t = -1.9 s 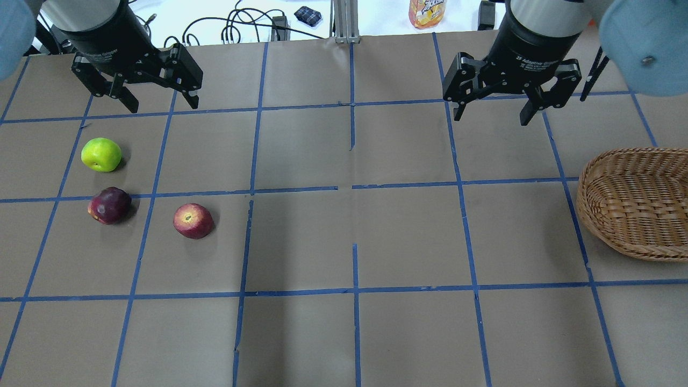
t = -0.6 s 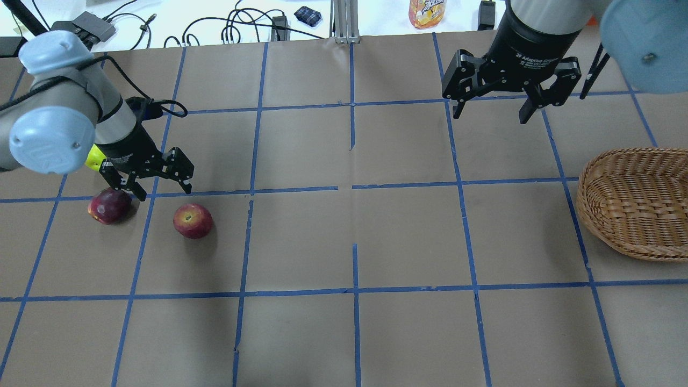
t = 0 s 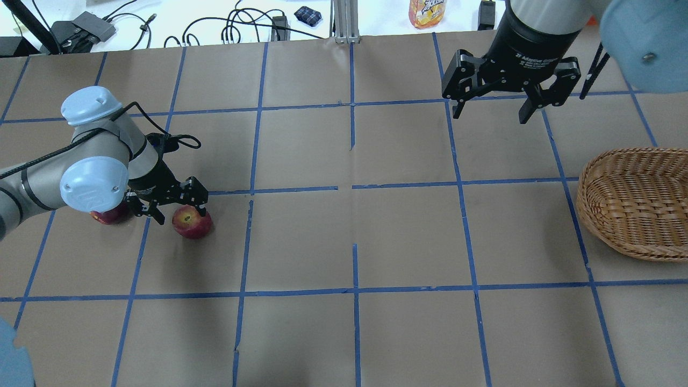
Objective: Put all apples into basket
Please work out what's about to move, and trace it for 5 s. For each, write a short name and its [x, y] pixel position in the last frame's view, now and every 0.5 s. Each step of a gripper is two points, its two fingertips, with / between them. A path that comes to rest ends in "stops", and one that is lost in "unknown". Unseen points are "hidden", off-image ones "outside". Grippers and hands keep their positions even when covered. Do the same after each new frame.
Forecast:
red apple: [192, 220] [192, 213] [257, 197] [332, 199] [357, 200] [357, 200] [357, 200] [357, 200] [361, 197] [378, 185] [401, 171]
dark purple-red apple: [110, 205] [110, 205] [110, 205] hidden hidden [110, 205] [110, 205] [110, 205] [113, 204] [124, 198] [143, 192]
robot's left gripper: [166, 222]/[204, 214] [175, 224]/[205, 216] [237, 200]/[267, 190] [331, 204]/[360, 192] [334, 193]/[371, 180] [250, 153]/[289, 144] [126, 158]/[165, 157] [94, 179]/[126, 181] [100, 198]/[131, 199] [101, 211]/[129, 213] [133, 190]/[166, 192]
robot's right gripper: [457, 114]/[518, 119] [457, 114]/[518, 119] [458, 114]/[518, 119] [457, 115]/[518, 120] [457, 117]/[517, 121] [412, 127]/[463, 130] [350, 159]/[393, 159] [342, 182]/[381, 181] [336, 198]/[374, 196] [339, 200]/[370, 198] [387, 167]/[422, 168]

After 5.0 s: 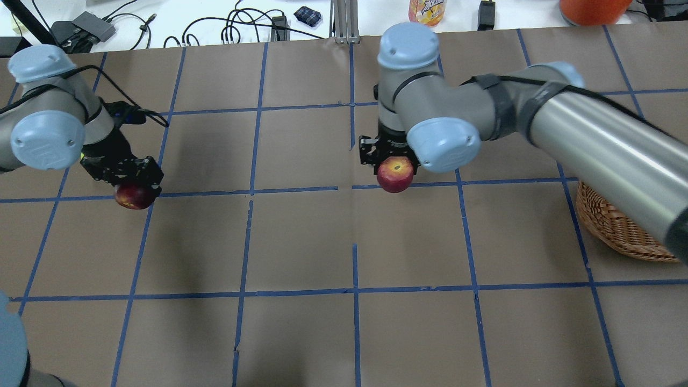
red apple: [394, 173] [515, 139] [615, 142] [670, 159] hidden hidden [671, 205] stops
dark purple-red apple: [135, 192] [273, 185] [348, 197] [357, 205] [350, 208] [340, 209] stops
green apple: [101, 155] [101, 155] [101, 155] [101, 155] [101, 155] [101, 155] [101, 155] [101, 154] [100, 152] [99, 151] [135, 140]
robot's left gripper: [128, 191]/[160, 193] [272, 188]/[304, 176] [336, 203]/[367, 191] [341, 213]/[377, 201] [296, 154]/[334, 139] [125, 114]/[162, 103] [60, 119]/[92, 124] [69, 138]/[100, 143] [84, 151]/[115, 153] [89, 152]/[117, 153] [112, 134]/[145, 132]
robot's right gripper: [382, 170]/[416, 171] [497, 135]/[536, 138] [596, 140]/[639, 138] [666, 151]/outside outside outside [654, 157]/outside [497, 141]/[539, 135] [362, 160]/[403, 160] [324, 192]/[363, 191] [325, 210]/[362, 208]

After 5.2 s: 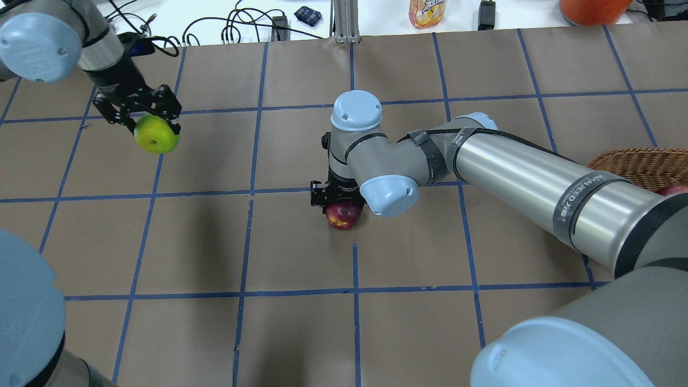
dark purple-red apple: [343, 211] [390, 163] [489, 134] [605, 129] hidden hidden [676, 175] [674, 175] hidden hidden hidden
green apple: [156, 133] [215, 160] [269, 166] [329, 174] [343, 178] [357, 183] [362, 190] [359, 185] [360, 185] [362, 188] [365, 190]
robot's left gripper: [149, 139]/[185, 135] [201, 166]/[236, 157] [272, 172]/[307, 161] [324, 181]/[358, 172] [347, 197]/[380, 189] [338, 187]/[375, 177] [298, 156]/[338, 145] [233, 144]/[276, 135] [174, 129]/[224, 123] [166, 126]/[218, 120] [165, 128]/[217, 122]
robot's right gripper: [326, 209]/[360, 207] [372, 161]/[406, 161] [502, 124]/[539, 119] [623, 143]/[661, 138] outside outside [656, 156]/outside [512, 142]/[545, 135] [391, 150]/[431, 148] [347, 177]/[384, 175] [347, 193]/[381, 190]

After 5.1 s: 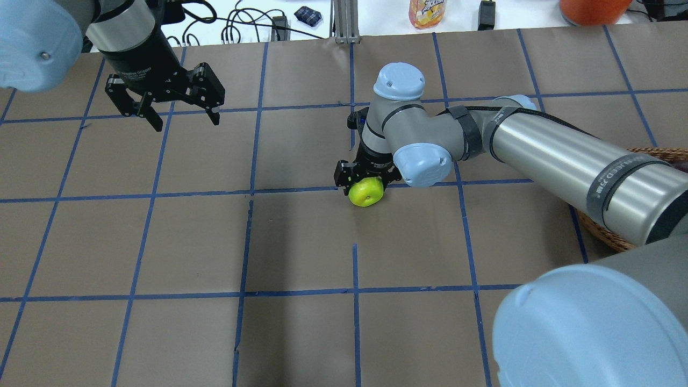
green apple: [365, 190] [404, 156] [477, 143] [562, 172] [634, 194] [623, 177] stops
robot's right gripper: [348, 192]/[381, 189] [389, 152]/[425, 151] [519, 147]/[555, 140] [618, 189]/[646, 176] [636, 188]/[666, 169] [676, 162]/outside [677, 149]/outside [552, 133]/[605, 119] [481, 133]/[542, 126] [475, 112]/[537, 107] [471, 102]/[531, 98]

